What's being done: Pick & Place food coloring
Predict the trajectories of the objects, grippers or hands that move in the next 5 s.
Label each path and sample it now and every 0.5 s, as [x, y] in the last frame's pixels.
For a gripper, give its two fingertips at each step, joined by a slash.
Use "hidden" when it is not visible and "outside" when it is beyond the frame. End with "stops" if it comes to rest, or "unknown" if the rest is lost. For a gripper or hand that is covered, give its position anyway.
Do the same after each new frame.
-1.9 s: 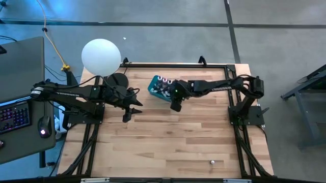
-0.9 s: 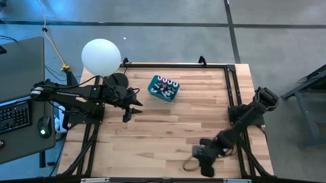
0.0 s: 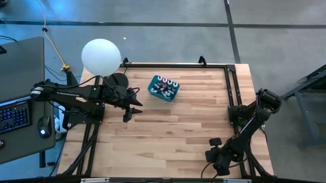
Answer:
robot's left gripper: [143, 106]/[143, 111] [143, 106]/[143, 111] [143, 106]/[143, 111] [144, 104]/[144, 109] [143, 104]/[143, 110] [142, 105]/[142, 111] [132, 101]/[132, 107] [123, 96]/[123, 102] [126, 99]/[126, 104] [129, 100]/[129, 105] [129, 101]/[130, 106]
robot's right gripper: [213, 163]/[212, 158] [210, 163]/[209, 159] [205, 161]/[204, 158] [168, 111]/[169, 109] [161, 93]/[162, 91] [160, 90]/[163, 87] [166, 95]/[167, 90] [191, 103]/[192, 98] [200, 106]/[200, 101] stops

